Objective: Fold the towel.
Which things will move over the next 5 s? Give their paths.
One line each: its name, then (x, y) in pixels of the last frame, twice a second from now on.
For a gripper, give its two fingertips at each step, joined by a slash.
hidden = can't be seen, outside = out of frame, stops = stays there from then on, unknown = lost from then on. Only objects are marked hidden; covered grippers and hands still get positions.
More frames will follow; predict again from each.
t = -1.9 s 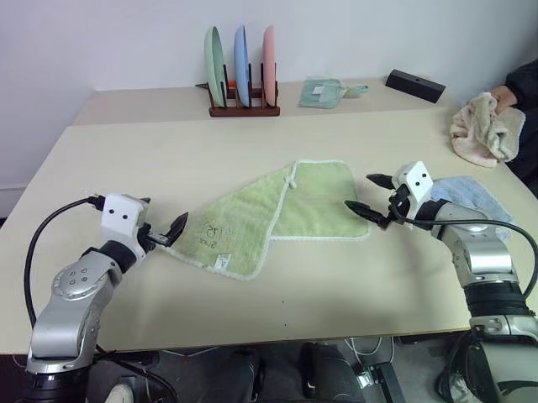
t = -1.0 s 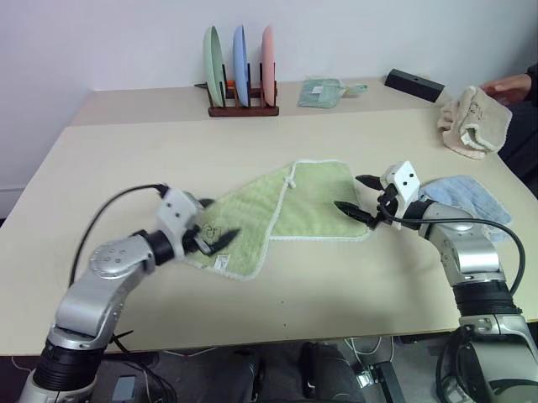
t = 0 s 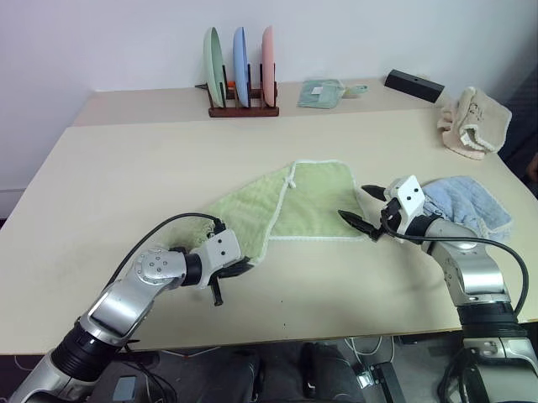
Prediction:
green towel: (274, 215) (261, 221) (249, 227) (248, 228) (248, 227) (259, 219) (231, 110) (240, 162) (253, 218) (247, 218) (242, 218)
beige towel: (483, 121) (476, 117) (470, 113) (471, 113) (469, 111) (467, 110) (458, 106) (459, 107) (472, 114) (477, 116) (468, 113)
pale pink towel: (463, 130) (458, 127) (453, 123) (453, 123) (450, 121) (448, 120) (445, 117) (443, 117) (453, 124) (457, 126) (450, 122)
left gripper: (250, 259)/(254, 265) (217, 272)/(221, 278) (184, 286)/(187, 291) (184, 286)/(187, 291) (188, 287)/(192, 292) (181, 258)/(184, 263) (96, 74)/(102, 77) (114, 157)/(119, 160) (138, 237)/(142, 240) (140, 221)/(143, 224) (125, 209)/(149, 210)
right gripper: (361, 186)/(338, 211) (351, 173)/(334, 203) (341, 160)/(330, 195) (310, 156)/(309, 185) (305, 160)/(307, 173) (328, 158)/(330, 162) (357, 53)/(358, 60) (363, 144)/(363, 149) (361, 203)/(362, 208) (342, 182)/(343, 187) (340, 163)/(338, 181)

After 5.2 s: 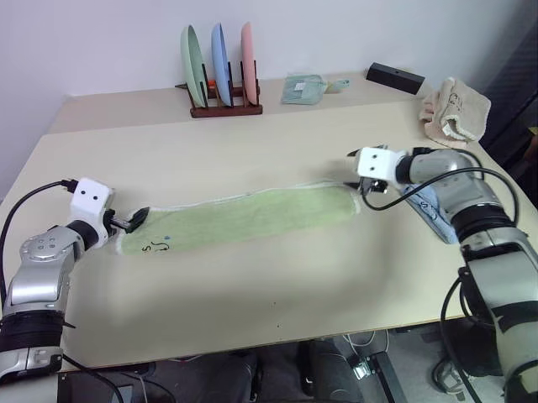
green towel: (240, 218) (244, 218) (249, 217) (278, 214) (326, 212) (298, 218) (299, 218) (317, 218) (324, 217) (324, 217) (306, 218)
beige towel: (463, 111) (469, 114) (477, 118) (476, 117) (472, 116) (474, 116) (480, 118) stops
pale pink towel: (446, 120) (451, 123) (458, 127) (457, 127) (453, 125) (455, 126) (460, 128) stops
left gripper: (112, 207)/(150, 207) (153, 199)/(185, 214) (236, 198)/(259, 229) (245, 198)/(266, 229) (233, 194)/(256, 222) (233, 191)/(257, 219) (230, 191)/(255, 218) (236, 191)/(261, 219) (237, 196)/(261, 222) (240, 195)/(264, 220) (240, 198)/(263, 224)
right gripper: (347, 154)/(343, 183) (363, 161)/(363, 189) (343, 193)/(355, 213) (372, 194)/(379, 208) (422, 191)/(426, 198) (329, 221)/(332, 225) (337, 219)/(340, 223) (404, 211)/(408, 216) (409, 228)/(414, 236) (393, 212)/(397, 220) (368, 217)/(369, 222)

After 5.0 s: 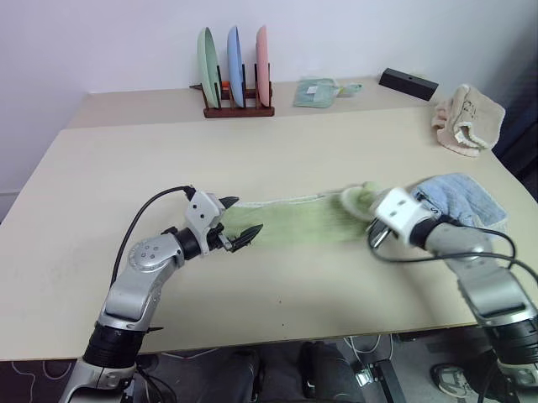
green towel: (306, 218) (292, 219) (292, 219) (291, 219) (290, 219) (289, 220) (287, 221) (285, 220) (281, 219) (255, 215) (230, 210)
left gripper: (240, 198)/(263, 224) (243, 201)/(266, 228) (242, 204)/(266, 231) (242, 203)/(265, 230) (241, 201)/(265, 228) (225, 203)/(250, 225) (208, 207)/(237, 223) (194, 222)/(217, 228) (196, 224)/(205, 223) (183, 212)/(185, 208) (213, 187)/(218, 188)
right gripper: (368, 217)/(369, 222) (323, 225)/(323, 230) (323, 206)/(320, 234) (330, 205)/(327, 223) (332, 203)/(331, 209) (305, 192)/(305, 196) (296, 193)/(295, 197) (305, 181)/(296, 197) (307, 184)/(293, 211) (314, 184)/(297, 219) (320, 185)/(302, 219)

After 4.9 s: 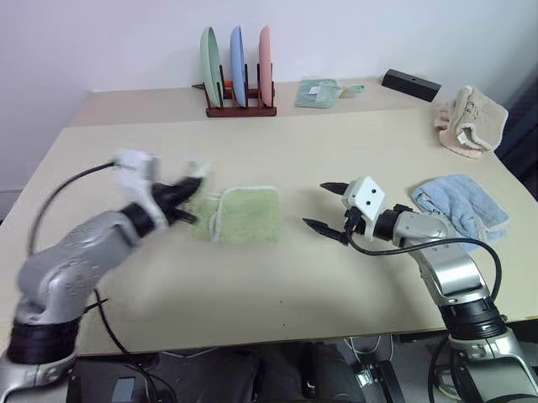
green towel: (227, 210) (240, 212) (240, 212) (242, 212) (240, 217) (244, 215) (256, 216) (207, 199) (104, 218) stops
beige towel: (480, 118) (472, 116) (472, 116) (476, 118) (477, 118) (477, 118) (477, 118) (476, 118) (476, 118) (481, 122) (533, 101)
left gripper: (198, 179)/(203, 178) (269, 220)/(280, 229) (232, 203)/(249, 217) (210, 196)/(217, 200) (207, 209)/(211, 210) (173, 203)/(199, 197) (236, 218)/(241, 215) (190, 207)/(192, 202) (103, 237)/(99, 233) (117, 259)/(142, 238) (190, 195)/(223, 211)
right gripper: (319, 185)/(303, 219) (320, 187)/(302, 220) (319, 188)/(302, 219) (268, 196)/(264, 206) (256, 214)/(255, 218) (286, 197)/(274, 227) (291, 199)/(278, 231) (293, 199)/(282, 230) (288, 199)/(278, 232) (293, 199)/(283, 231) (328, 185)/(309, 208)

